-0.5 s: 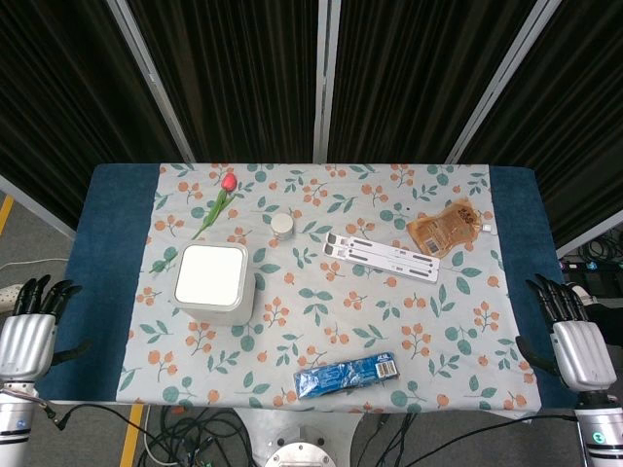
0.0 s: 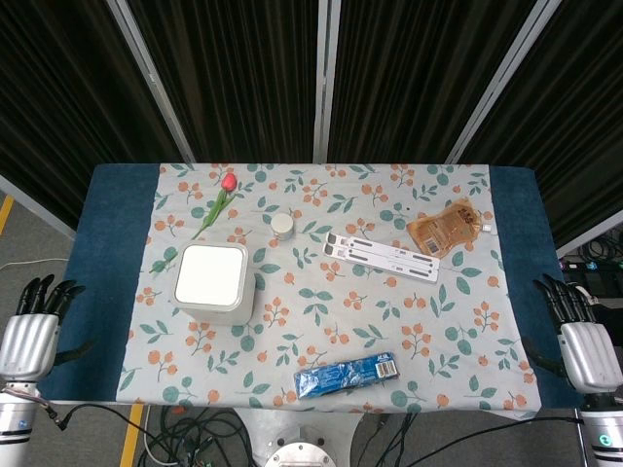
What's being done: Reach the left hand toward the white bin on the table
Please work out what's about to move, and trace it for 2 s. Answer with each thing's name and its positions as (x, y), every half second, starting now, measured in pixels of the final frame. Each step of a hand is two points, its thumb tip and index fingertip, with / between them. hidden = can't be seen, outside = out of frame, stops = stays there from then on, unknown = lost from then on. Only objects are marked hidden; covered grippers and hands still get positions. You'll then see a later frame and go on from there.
left robot hand: (92, 343)/(85, 288) (144, 326)/(155, 274) (202, 325)/(219, 273) (209, 328)/(219, 280) (207, 325)/(210, 276)
right robot hand: (525, 339)/(534, 281) (542, 320)/(553, 260) (544, 321)/(559, 261) (547, 325)/(561, 264) (549, 326)/(563, 266)

